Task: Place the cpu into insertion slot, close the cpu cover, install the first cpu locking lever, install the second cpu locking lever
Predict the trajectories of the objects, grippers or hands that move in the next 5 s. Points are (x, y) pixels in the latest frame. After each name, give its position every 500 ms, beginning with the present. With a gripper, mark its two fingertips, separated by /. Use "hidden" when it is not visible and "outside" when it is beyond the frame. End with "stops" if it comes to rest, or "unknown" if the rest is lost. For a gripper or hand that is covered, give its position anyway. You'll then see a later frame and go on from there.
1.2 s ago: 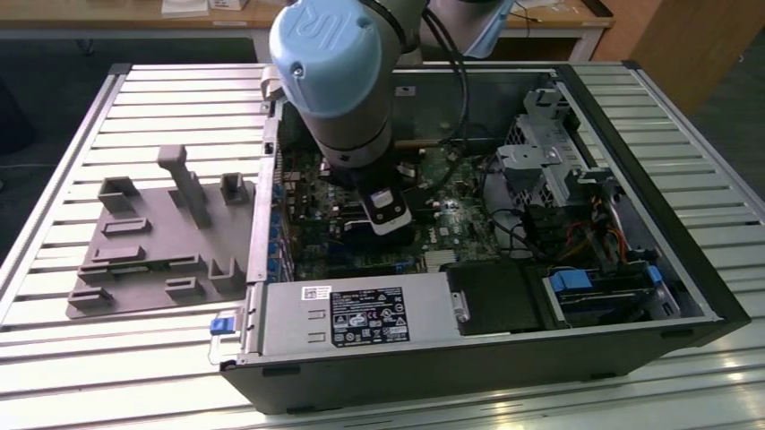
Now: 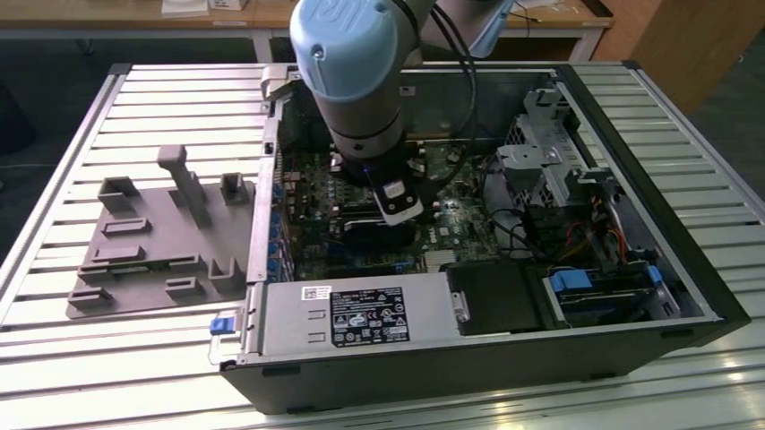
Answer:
gripper: (384, 197)/(384, 197) (389, 196)/(389, 196) (390, 195)/(390, 195) (390, 193)/(390, 193) (392, 193)/(392, 193) (392, 190)/(392, 190) (392, 188)/(391, 188) stops

